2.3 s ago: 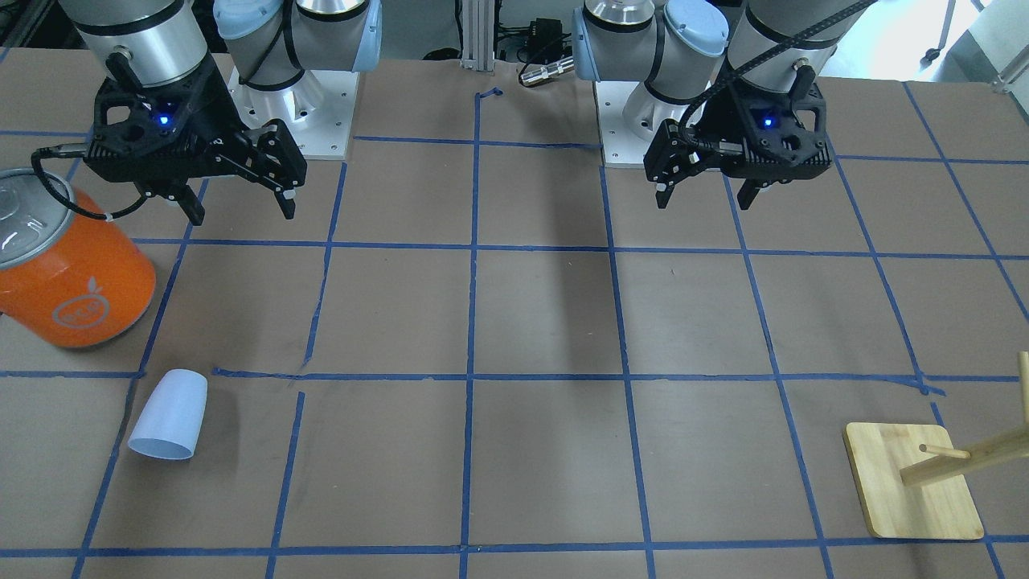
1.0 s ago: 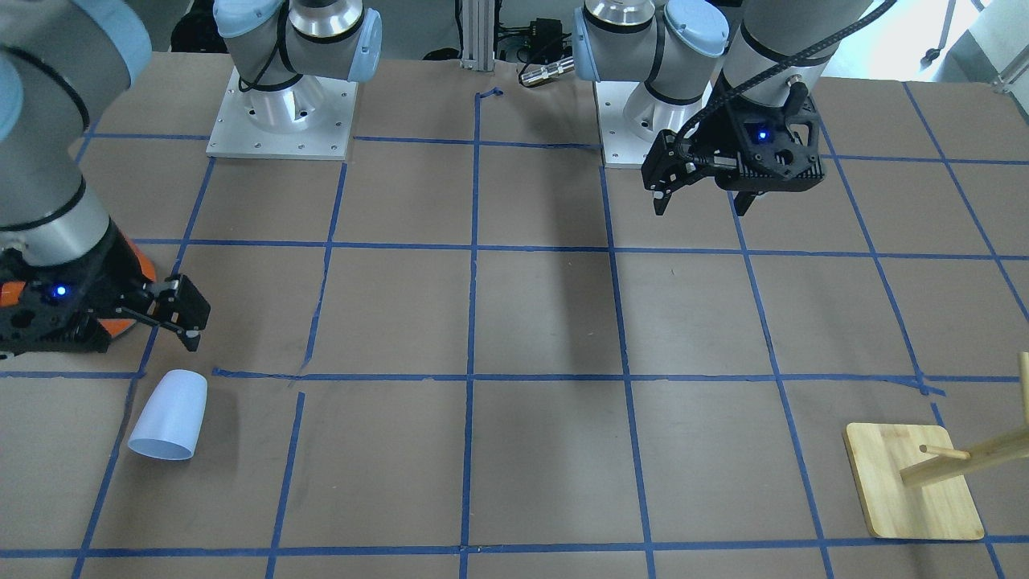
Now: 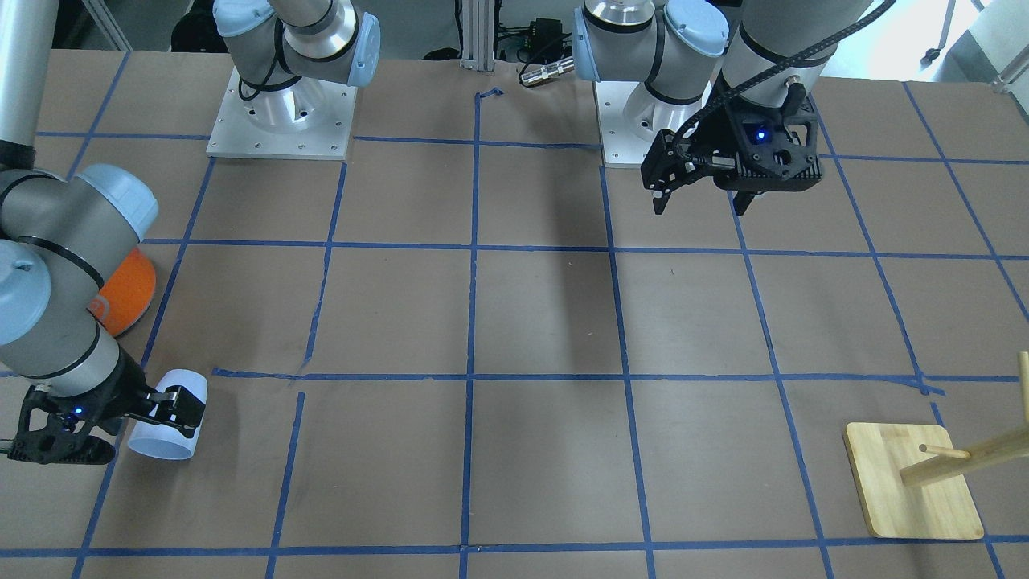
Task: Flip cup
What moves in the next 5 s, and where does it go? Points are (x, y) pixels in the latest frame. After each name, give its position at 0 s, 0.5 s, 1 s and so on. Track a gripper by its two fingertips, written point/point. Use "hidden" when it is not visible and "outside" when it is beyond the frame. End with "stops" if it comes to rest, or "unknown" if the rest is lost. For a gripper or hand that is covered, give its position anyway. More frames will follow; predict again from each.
light blue cup: (169, 415) (169, 415) (169, 415) (189, 412) (227, 407) (265, 401) (325, 392) (403, 379) (477, 367) (488, 367) (499, 367)
robot's right gripper: (192, 429)/(122, 426) (197, 433)/(131, 429) (196, 435)/(132, 432) (200, 440)/(138, 437) (197, 441)/(143, 438) (231, 433)/(170, 437) (400, 392)/(346, 418) (485, 363)/(454, 404) (509, 350)/(502, 395) (526, 341)/(529, 384) (532, 345)/(537, 387)

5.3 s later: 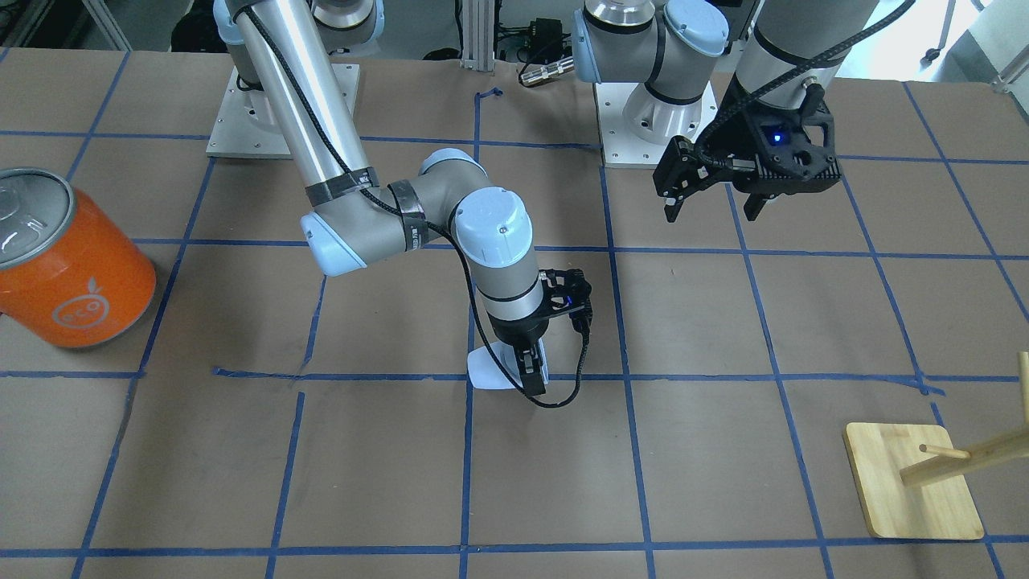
light blue cup: (506, 367) (506, 367) (515, 377) (519, 380) (518, 376) (518, 371) (518, 370) (524, 373) (538, 381) (567, 394) (608, 413)
robot's left gripper: (744, 217)/(672, 219) (745, 217)/(672, 219) (743, 220)/(671, 221) (740, 221)/(669, 222) (701, 262)/(633, 253) (636, 338)/(579, 328) (587, 357)/(539, 350) (555, 365)/(511, 359) (533, 372)/(511, 372) (532, 397)/(528, 398) (595, 423)/(591, 424)
robot's right gripper: (530, 345)/(537, 387) (529, 346)/(533, 391) (520, 349)/(513, 401) (474, 306)/(454, 361) (400, 259)/(349, 309) (296, 217)/(215, 244) (260, 217)/(174, 221) (253, 199)/(167, 196) (255, 187)/(169, 185) (243, 208)/(154, 206) (245, 190)/(155, 189)

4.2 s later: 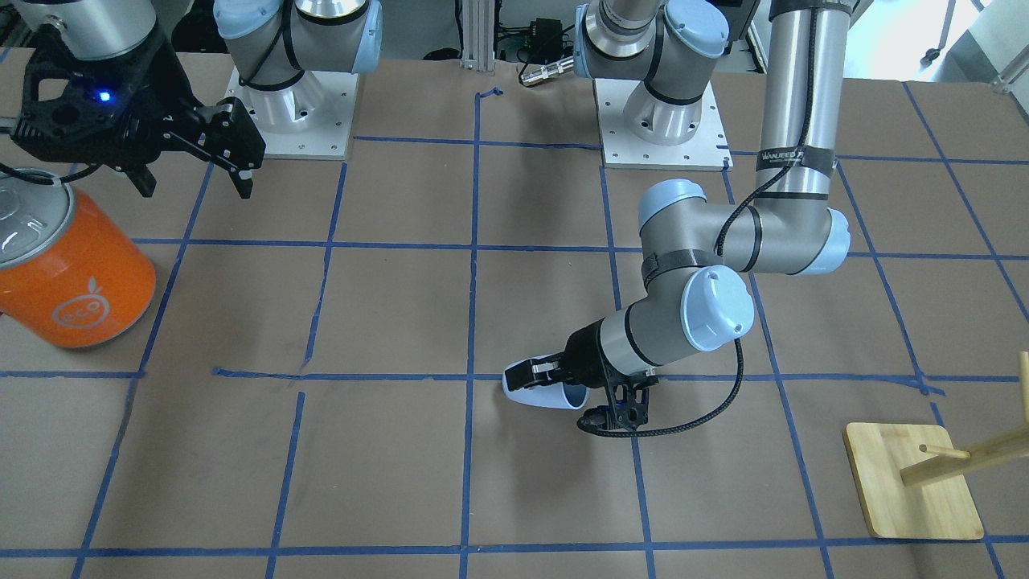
light blue cup: (545, 384) (586, 403) (631, 420) (682, 434) (733, 447) stops
robot's left gripper: (527, 386)/(521, 386) (555, 405)/(550, 406) (636, 442)/(631, 442) (700, 454)/(696, 454) (708, 456)/(703, 457) (724, 451)/(698, 455) (756, 398)/(693, 407) (787, 297)/(715, 305) (781, 226)/(705, 231) (765, 195)/(688, 199) (764, 192)/(687, 195)
robot's right gripper: (246, 198)/(157, 196) (244, 202)/(155, 200) (244, 185)/(153, 184) (242, 197)/(152, 196) (228, 202)/(136, 197) (244, 195)/(153, 192) (250, 216)/(159, 218) (245, 221)/(151, 223) (242, 222)/(147, 223) (249, 220)/(157, 222) (249, 227)/(156, 228)

